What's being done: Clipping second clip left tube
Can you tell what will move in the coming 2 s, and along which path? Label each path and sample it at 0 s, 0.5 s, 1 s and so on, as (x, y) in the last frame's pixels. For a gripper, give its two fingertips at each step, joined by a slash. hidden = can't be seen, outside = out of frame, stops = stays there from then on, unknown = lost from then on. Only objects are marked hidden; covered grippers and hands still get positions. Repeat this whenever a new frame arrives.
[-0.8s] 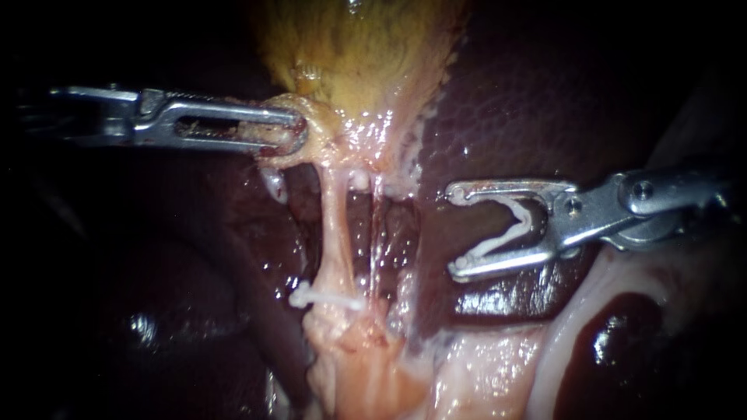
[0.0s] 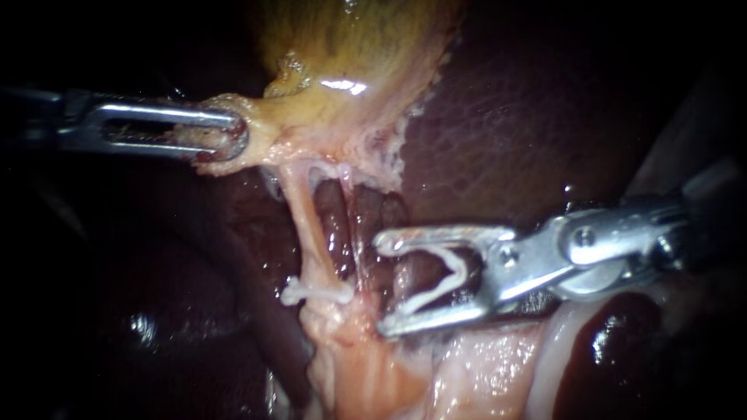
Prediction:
white surgical clip: (427, 278) (366, 273) (324, 282) (302, 302) (295, 313)
white surgical clip: (315, 292) (311, 290) (305, 293) (301, 301) (299, 311)
pink cystic duct: (308, 231) (305, 228) (300, 229) (296, 235) (292, 242)
right gripper: (376, 241)/(379, 329) (324, 240)/(317, 318) (281, 250)/(275, 325) (255, 278)/(254, 338) (247, 303)/(248, 336)

